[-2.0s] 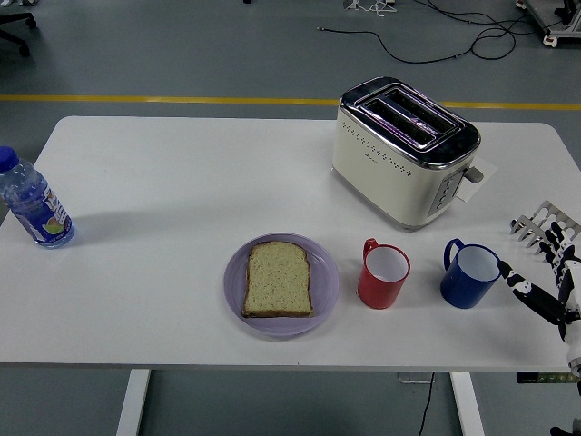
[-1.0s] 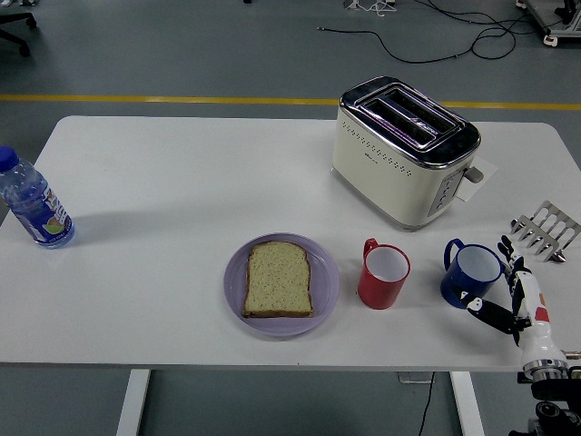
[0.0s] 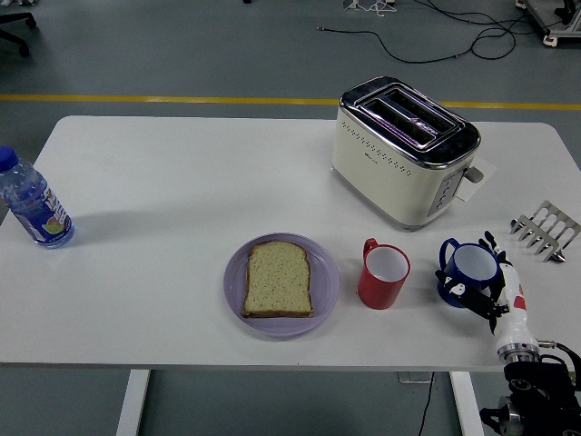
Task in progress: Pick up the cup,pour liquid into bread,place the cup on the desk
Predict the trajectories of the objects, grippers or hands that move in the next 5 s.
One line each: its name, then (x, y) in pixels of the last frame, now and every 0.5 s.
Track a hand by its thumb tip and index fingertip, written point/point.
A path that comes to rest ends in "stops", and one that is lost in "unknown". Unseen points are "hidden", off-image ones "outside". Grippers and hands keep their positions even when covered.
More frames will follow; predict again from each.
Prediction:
blue mug: (467, 274) (470, 271) (482, 266) (503, 248) (508, 223) (467, 197) (401, 160) (356, 165) (325, 176) (332, 182) (336, 176)
black and white robot hand: (438, 273)/(487, 233) (442, 270)/(483, 237) (458, 262)/(503, 244) (476, 243)/(526, 225) (478, 223)/(533, 197) (436, 208)/(488, 165) (374, 182)/(406, 126) (339, 188)/(344, 134) (318, 199)/(297, 152) (334, 201)/(304, 164) (338, 196)/(307, 155)

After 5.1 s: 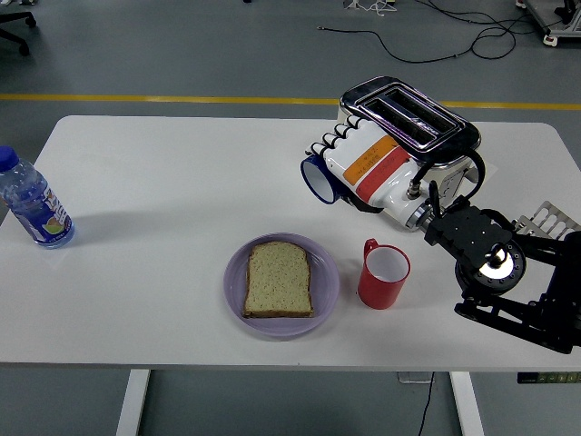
blue mug: (337, 174) (400, 134) (479, 123) (510, 173) (511, 223) (492, 255) (481, 263) (478, 267) stops
black and white robot hand: (338, 194)/(308, 153) (377, 158)/(394, 96) (447, 138)/(504, 89) (477, 172)/(539, 150) (482, 223)/(539, 204) (465, 254)/(518, 235) (455, 261)/(507, 241) (450, 265)/(504, 244) (450, 266)/(503, 241) (449, 267)/(499, 228) (450, 270)/(502, 227)

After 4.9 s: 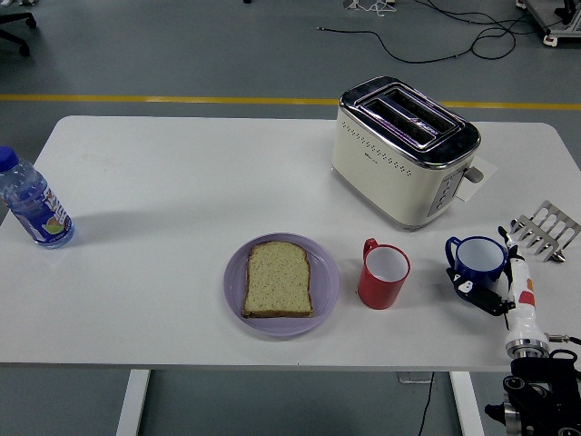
black and white robot hand: (448, 271)/(500, 229) (456, 268)/(508, 220) (471, 211)/(542, 153) (541, 166)/(562, 138) (552, 192)/(543, 152) (574, 210)/(569, 175) (571, 222)/(566, 188) (578, 227)/(573, 194) (579, 229)/(577, 198) stops

